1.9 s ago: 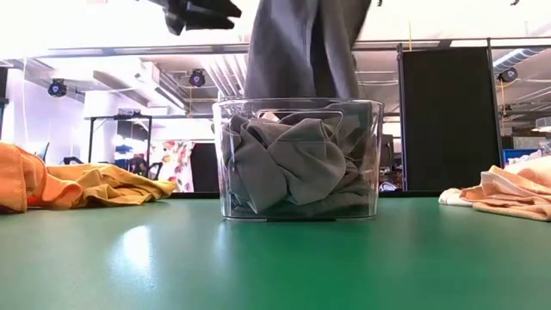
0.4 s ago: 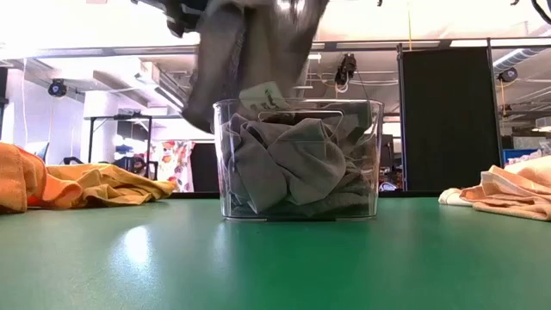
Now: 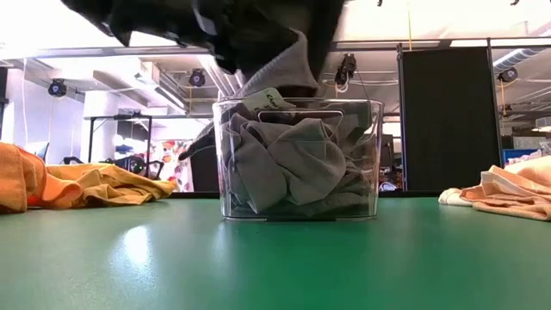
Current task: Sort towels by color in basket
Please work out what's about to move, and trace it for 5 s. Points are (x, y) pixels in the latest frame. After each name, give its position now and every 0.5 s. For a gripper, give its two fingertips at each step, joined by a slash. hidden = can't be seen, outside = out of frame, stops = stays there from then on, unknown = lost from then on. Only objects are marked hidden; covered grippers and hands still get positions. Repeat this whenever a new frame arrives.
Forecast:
dark gray waffle towel: (271, 77) (297, 86) (280, 112) (294, 129) (293, 128) (293, 127) (296, 116) (287, 119) (291, 116) (300, 111) (292, 109)
robot's left gripper: (292, 51)/(296, 39) (233, 62)/(231, 55) (172, 36)/(174, 36) (206, 75)/(200, 58) (240, 29)/(235, 6) (223, 12)/outside (215, 55)/(205, 36) (211, 69)/(205, 52) (208, 73)/(203, 59) (187, 59)/(178, 37) (171, 59)/(164, 42)
robot's right gripper: outside outside (289, 85)/(289, 85) (338, 187)/(336, 188) (362, 97)/(351, 108) (394, 170)/(390, 164) (330, 100)/(329, 99) (323, 151)/(322, 151) (333, 142)/(333, 142) (302, 49)/(302, 50) (302, 123)/(301, 124)

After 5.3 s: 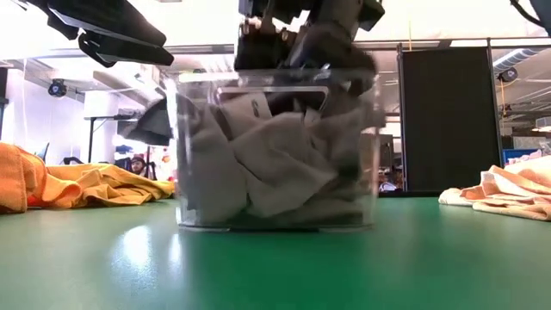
dark gray waffle towel: (271, 112) (306, 116) (308, 109) (308, 116) (309, 118) (311, 109) (316, 103) (313, 113) (322, 114) (320, 114) (311, 116)
clear basket with gray towels: (275, 151) (300, 160) (300, 160) (304, 159) (307, 158) (307, 158) (311, 158) (319, 157) (327, 156) (319, 155) (307, 156)
robot's left gripper: (171, 59)/(164, 42) (171, 62)/(164, 47) (171, 62)/(165, 47) (170, 63)/(164, 49) (170, 66)/(164, 52) (174, 133)/(176, 127) (213, 130)/(212, 123) (267, 73)/(267, 62) (289, 135)/(291, 128) (291, 151)/(292, 146) (241, 96)/(239, 87)
robot's right gripper: (286, 218)/(285, 218) (298, 132)/(297, 133) (306, 58)/(301, 66) (316, 186)/(299, 187) (314, 85)/(296, 95) (422, 115)/(405, 121) (370, 91)/(360, 96) (368, 165)/(350, 167) (376, 100)/(356, 106) (331, 107)/(324, 107) (343, 201)/(331, 196)

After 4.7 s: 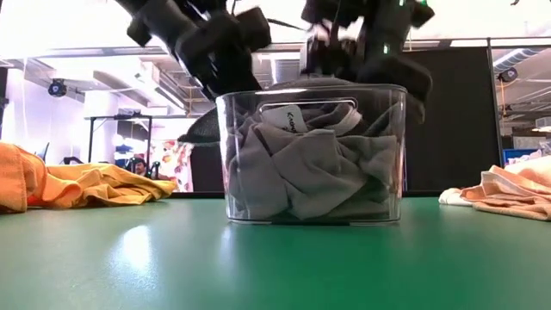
dark gray waffle towel: (314, 116) (308, 116) (302, 117) (298, 117) (301, 116) (301, 121) (300, 127) (301, 125) (303, 117) (305, 109) (306, 108)
clear basket with gray towels: (312, 155) (304, 156) (295, 158) (285, 158) (290, 159) (292, 159) (294, 160) (296, 161) stops
robot's left gripper: (278, 128)/(277, 120) (205, 131)/(206, 127) (225, 130)/(223, 119) (267, 154)/(267, 148) (262, 172)/(262, 168) (266, 169)/(266, 166) (267, 128)/(265, 121) (172, 108)/(172, 102) (117, 158)/(126, 162) (117, 166)/(129, 171) (103, 180)/(111, 187)
robot's right gripper: (339, 163)/(329, 162) (336, 188)/(324, 184) (321, 173)/(311, 170) (303, 142)/(295, 141) (366, 107)/(356, 111) (311, 80)/(303, 90) (312, 171)/(304, 171) (318, 108)/(310, 111) (340, 16)/(331, 27) (363, 16)/(350, 29) (375, 39)/(363, 52)

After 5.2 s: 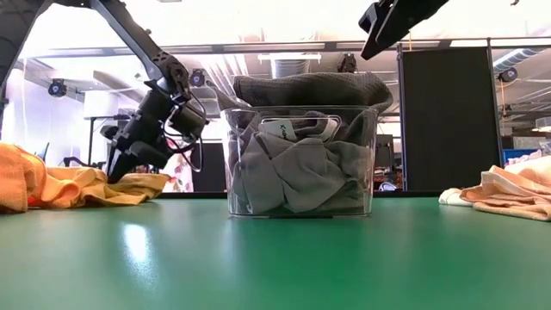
mustard yellow towel: (102, 187) (102, 171) (162, 145) (168, 169) (163, 187) (155, 182) (132, 144) (69, 105) (2, 127) (2, 133) hidden
robot's left gripper: (106, 182)/(107, 183) (117, 132)/(117, 132) (157, 56)/(157, 56) (149, 134)/(151, 135) (179, 203)/(182, 211) (180, 210)/(180, 210) (140, 127)/(140, 127) outside outside outside outside
robot's right gripper: (377, 42)/(365, 54) (382, 35)/(370, 47) (370, 24)/(358, 35) (371, 23)/(357, 36) (381, 31)/(367, 45) (381, 31)/(368, 45) (376, 18)/(364, 31) outside/(355, 14) outside/(351, 7) outside/(351, 8) outside/(345, 2)

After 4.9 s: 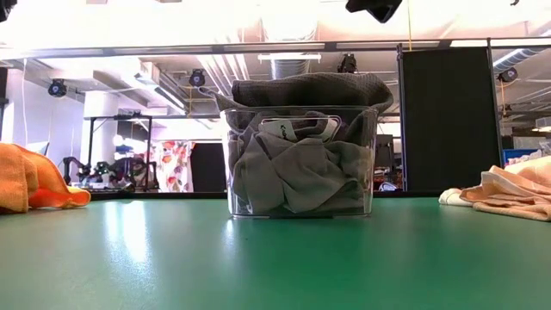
bright orange towel: (28, 181) (28, 181) (28, 181) (28, 181) (28, 181) (28, 181) (28, 181) (28, 181) (30, 182) (32, 190) (56, 162)
robot's left gripper: outside outside outside outside outside outside outside (4, 114)/(6, 120) outside outside (24, 163)/(23, 163)
robot's right gripper: outside/(348, 5) outside/(343, 1) outside/(345, 4) outside/(349, 12) (361, 5)/(354, 19) (361, 3)/(354, 20) (362, 2)/(354, 20) outside/(351, 20) (362, 8)/(354, 28) (371, 23)/(362, 43) (382, 34)/(373, 51)

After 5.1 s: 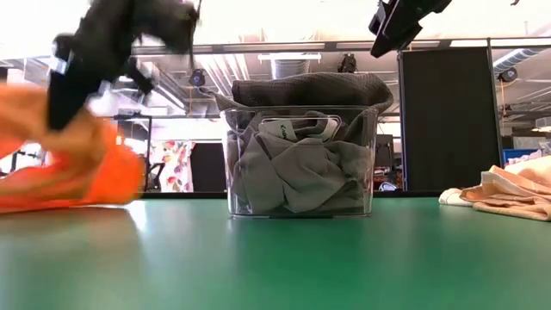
bright orange towel: (62, 155) (73, 69) hidden hidden hidden hidden hidden hidden (0, 132) stops
robot's left gripper: (47, 133)/(47, 133) outside outside outside outside outside outside outside outside outside outside
robot's right gripper: (384, 35)/(374, 52) (388, 39)/(376, 54) (387, 37)/(374, 53) (388, 37)/(374, 53) (387, 36)/(375, 54) (387, 37)/(375, 54) (387, 37)/(375, 54) (459, 82)/(445, 93) outside outside outside

